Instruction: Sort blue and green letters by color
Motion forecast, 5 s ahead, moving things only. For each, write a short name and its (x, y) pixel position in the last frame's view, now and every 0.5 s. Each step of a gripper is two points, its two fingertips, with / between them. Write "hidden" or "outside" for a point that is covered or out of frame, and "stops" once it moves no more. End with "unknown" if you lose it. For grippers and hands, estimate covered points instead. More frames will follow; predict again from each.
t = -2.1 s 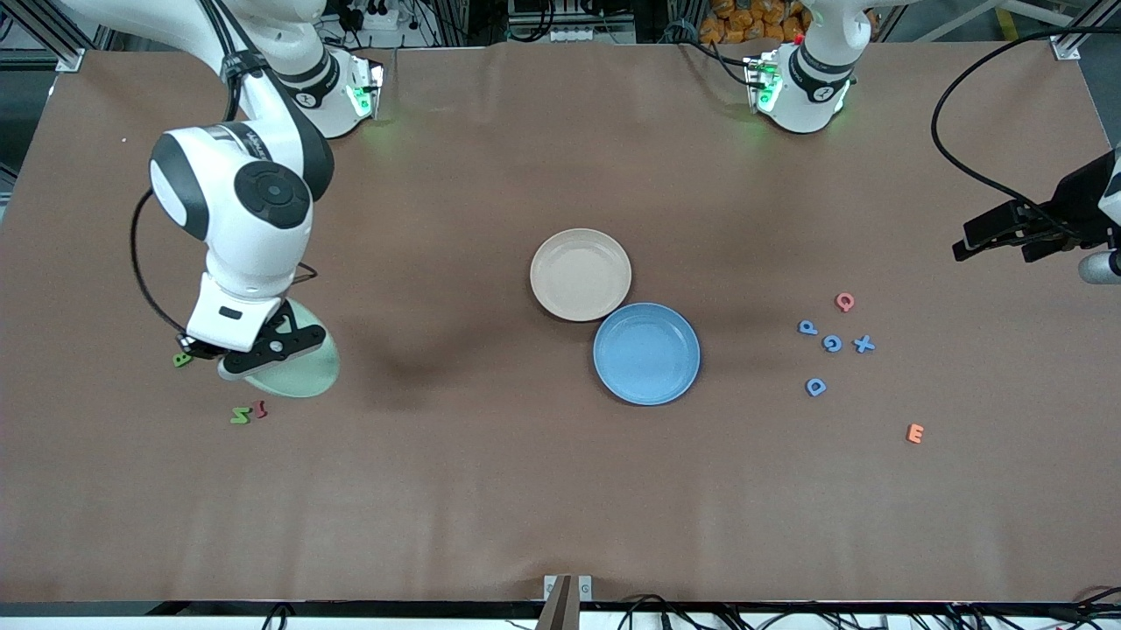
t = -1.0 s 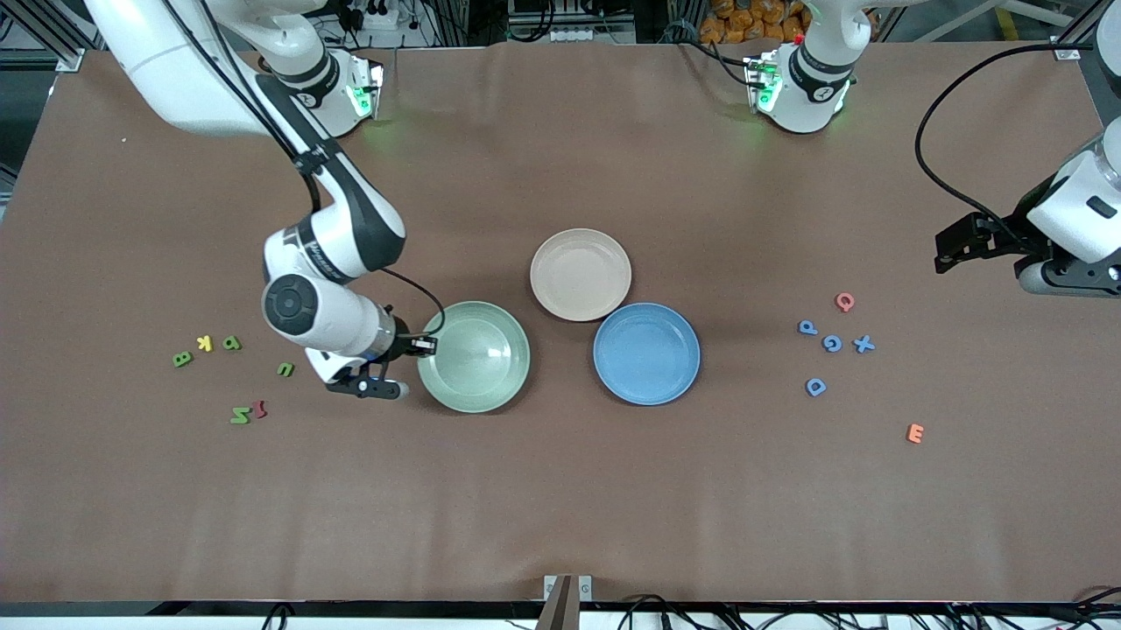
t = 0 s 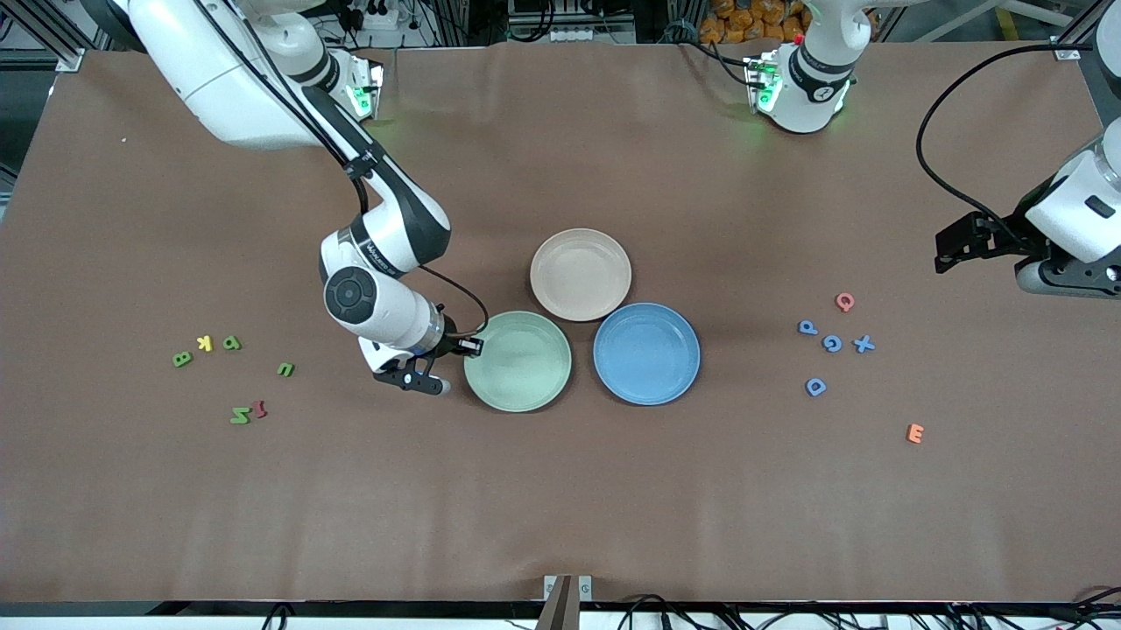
left gripper: (482, 343)/(480, 352) (441, 343)/(437, 364) (327, 293)/(323, 321) (224, 257)/(225, 287) (156, 234)/(161, 269) (122, 224)/(129, 259) (134, 217)/(139, 252) (133, 215)/(139, 250) (134, 217)/(141, 250) (138, 221)/(145, 254) (140, 232)/(149, 262)

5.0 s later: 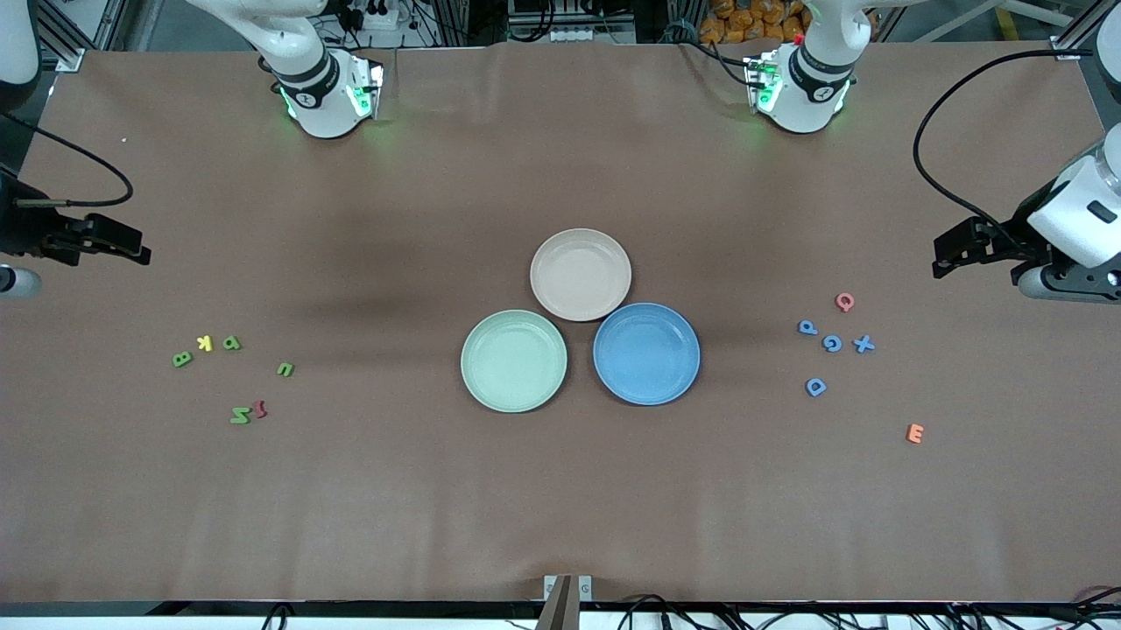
left gripper: (140, 233)/(149, 263) (171, 270)/(176, 295) (214, 287)/(217, 310) (243, 305)/(245, 327) (269, 326)/(269, 343) (282, 342)/(281, 358) (289, 351)/(286, 368) (293, 355)/(289, 372) stops
right gripper: (934, 241)/(934, 277) (932, 245)/(932, 278) (932, 252)/(930, 285) (923, 289)/(923, 316) (919, 319)/(919, 344) (902, 351)/(903, 374) (874, 365)/(877, 384) (858, 360)/(861, 378) (843, 348)/(847, 366) (839, 339)/(842, 356) (837, 335)/(841, 353)

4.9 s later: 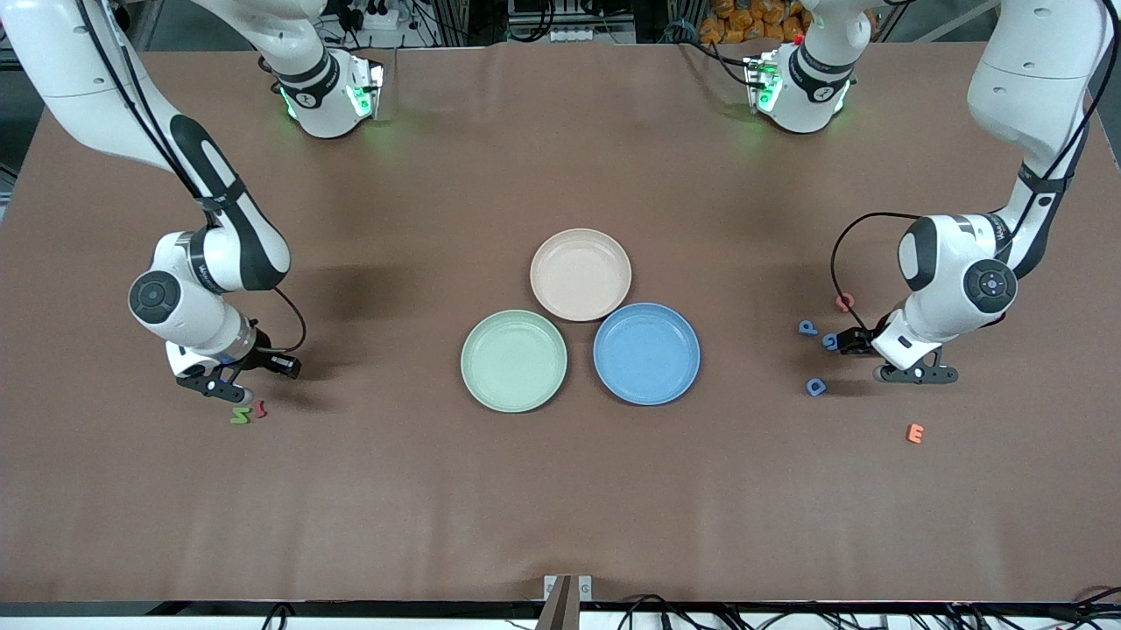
green letter u: (286, 369) (286, 369) (286, 369) (309, 369) (379, 366) (458, 364) (512, 366) stops
left gripper: (300, 360)/(294, 378) (300, 360)/(294, 378) (298, 362)/(293, 376) (320, 367)/(315, 381) (389, 364)/(384, 377) (470, 364)/(463, 376) (524, 366)/(517, 376) (523, 377)/(516, 389) (478, 392)/(470, 405) (387, 409)/(378, 422) (291, 418)/(278, 435)
right gripper: (837, 336)/(841, 353) (837, 333)/(841, 350) (837, 333)/(841, 350) (841, 333)/(844, 350) (846, 334)/(849, 352) (849, 334)/(851, 352) (849, 334)/(851, 352) (850, 335)/(852, 352) (851, 337)/(854, 356) (842, 341)/(846, 360) (807, 337)/(814, 356)

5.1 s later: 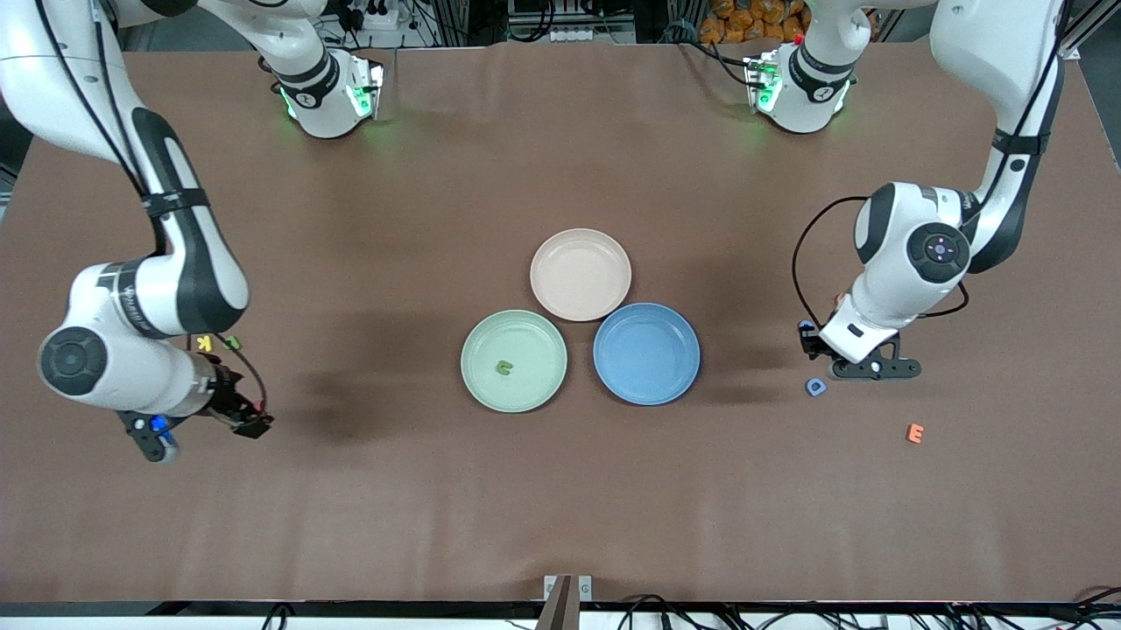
left gripper: (272, 420)/(257, 437) (224, 420)/(208, 436) (215, 425)/(199, 440) (217, 432)/(197, 447) (232, 434)/(211, 450) (235, 434)/(214, 448) (239, 431)/(215, 445) (241, 429)/(215, 443) (240, 426)/(215, 442) (238, 422)/(216, 440) (235, 418)/(211, 438)
right gripper: (801, 336)/(807, 355) (760, 321)/(769, 340) (712, 307)/(721, 325) (670, 304)/(679, 322) (648, 321)/(656, 338) (637, 340)/(646, 356) (634, 349)/(643, 364) (642, 358)/(649, 375) (687, 353)/(692, 370) (747, 336)/(752, 352) (773, 320)/(778, 336)

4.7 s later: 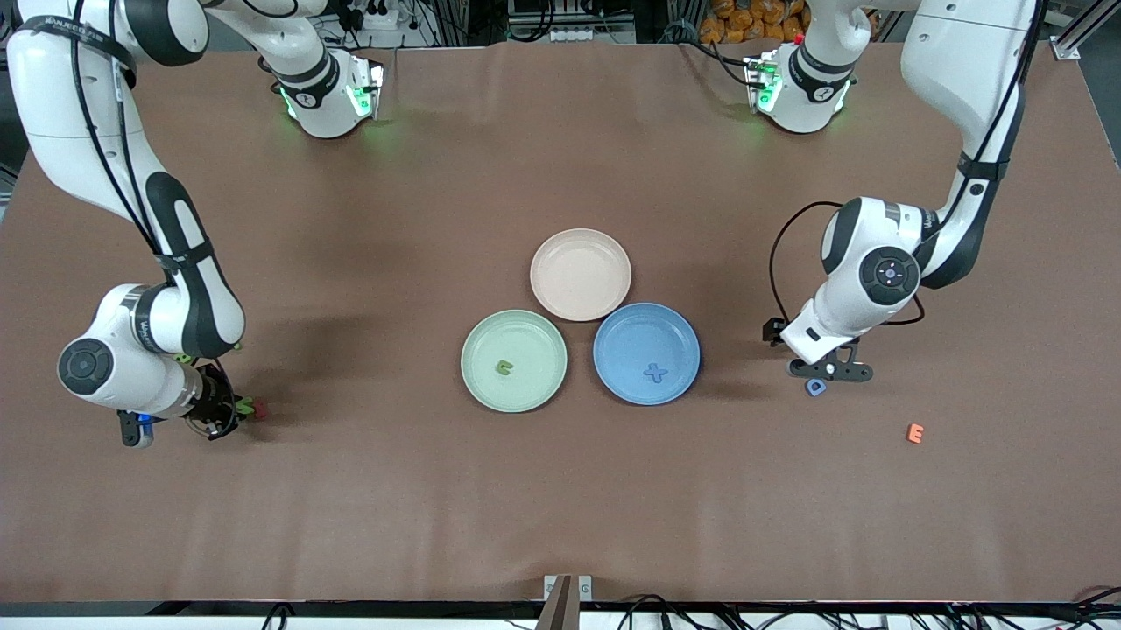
green letter N: (243, 406) (238, 404) (324, 385) (402, 364) (474, 351) (508, 349) stops
left gripper: (238, 420)/(217, 439) (236, 416)/(212, 437) (330, 395)/(312, 418) (412, 375)/(402, 390) (484, 359)/(477, 370) (520, 351)/(513, 363) (516, 360)/(508, 373) (487, 368)/(480, 382) (406, 343)/(401, 359) (331, 321)/(329, 339) (289, 311)/(290, 331)
right gripper: (764, 327)/(769, 343) (778, 317)/(783, 332) (781, 311)/(786, 327) (780, 310)/(786, 326) (784, 311)/(789, 327) stops

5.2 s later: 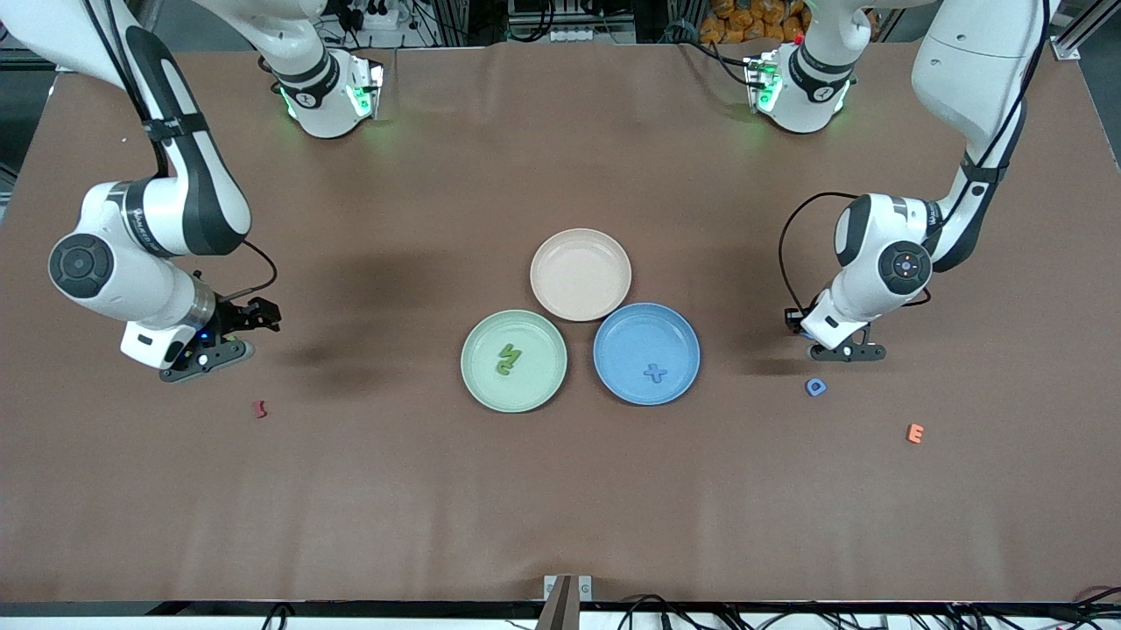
left gripper: (277, 308)/(278, 329) (245, 304)/(249, 326) (249, 304)/(252, 326) (241, 309)/(245, 330) (240, 313)/(243, 334) (241, 316)/(245, 337) (243, 318)/(247, 339) (243, 320)/(247, 341) (239, 323)/(243, 344) (236, 326)/(239, 348) (231, 329)/(235, 350)
right gripper: (786, 317)/(792, 333) (786, 317)/(792, 333) (786, 317)/(792, 333) (786, 318)/(793, 334) (785, 320)/(792, 336) (765, 322)/(773, 337) (718, 316)/(727, 332) (670, 314)/(679, 329) (643, 327)/(652, 343) (633, 343)/(642, 359) (632, 350)/(641, 366)

